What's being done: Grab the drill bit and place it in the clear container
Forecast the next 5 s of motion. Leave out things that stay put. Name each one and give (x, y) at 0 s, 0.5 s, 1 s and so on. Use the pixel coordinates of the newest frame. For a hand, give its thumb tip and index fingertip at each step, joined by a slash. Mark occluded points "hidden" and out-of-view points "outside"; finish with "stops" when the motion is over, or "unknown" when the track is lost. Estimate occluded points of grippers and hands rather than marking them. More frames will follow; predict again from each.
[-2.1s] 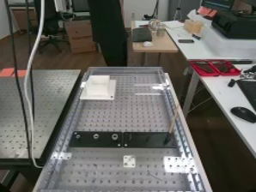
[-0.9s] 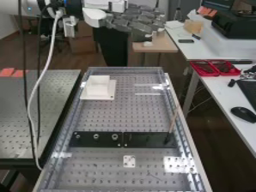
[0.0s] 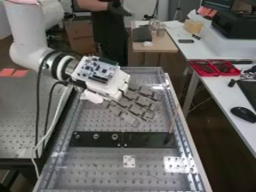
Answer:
five-fingered robot hand: (122, 108)/(138, 124) (113, 137)/(128, 157) (122, 138)/(140, 159) (129, 139)/(150, 159) (136, 138)/(153, 163) (141, 136)/(155, 163) (144, 136)/(156, 164) (146, 136)/(157, 166) (148, 135)/(158, 167) stops
human hand in black glove on the right: (126, 12)/(133, 15) (126, 18)/(132, 22) (130, 19)/(137, 23) (133, 22)/(139, 26) (134, 23)/(140, 27) (134, 24)/(140, 28) stops

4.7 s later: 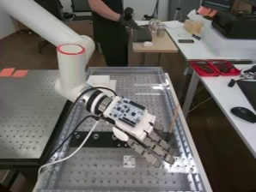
five-fingered robot hand: (149, 135)/(160, 166) (149, 135)/(159, 166) (150, 131)/(162, 162) (151, 127)/(165, 159) (152, 123)/(167, 155) (150, 94)/(167, 116) (147, 65)/(167, 78) (150, 63)/(169, 72) (152, 68)/(169, 75) (153, 72)/(168, 79) (152, 76)/(167, 83)
human hand in black glove on the right: (135, 26)/(140, 30) (135, 26)/(140, 30) (135, 22)/(141, 27) (136, 19)/(142, 23) (136, 16)/(143, 20) (134, 10)/(140, 13) (132, 4)/(138, 6) (133, 5)/(139, 7) (134, 8)/(140, 11) (134, 11)/(140, 14) (134, 11)/(140, 14)

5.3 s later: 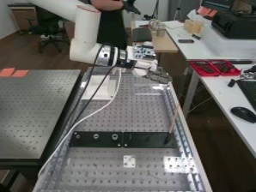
five-fingered robot hand: (152, 76)/(167, 82) (153, 69)/(170, 73) (144, 38)/(168, 37) (132, 28)/(158, 26) (132, 27)/(159, 26) (132, 27)/(158, 25) (130, 26)/(157, 25) (129, 26)/(155, 24) (128, 26)/(155, 24) (128, 25)/(154, 23) (126, 23)/(153, 22)
human hand in black glove on the right: (134, 10)/(140, 14) (134, 0)/(140, 1) outside outside outside outside outside outside outside outside outside

